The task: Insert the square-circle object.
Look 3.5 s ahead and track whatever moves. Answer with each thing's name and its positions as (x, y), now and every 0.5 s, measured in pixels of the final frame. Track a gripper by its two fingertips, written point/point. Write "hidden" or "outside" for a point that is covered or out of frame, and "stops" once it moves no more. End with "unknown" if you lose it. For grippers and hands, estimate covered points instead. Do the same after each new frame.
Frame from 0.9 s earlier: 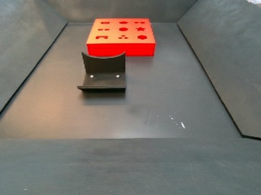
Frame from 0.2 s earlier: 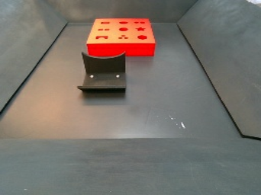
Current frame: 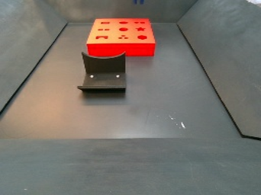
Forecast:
blue square-circle peg: (139, 1) (138, 4) (138, 6) (139, 8) (140, 9) (140, 10) (140, 12) (141, 15)
robot gripper: outside outside (132, 1)/(144, 0) (133, 3)/(146, 2) (134, 5)/(147, 5) (134, 7)/(147, 7) (133, 11)/(146, 10) (134, 16)/(147, 15)

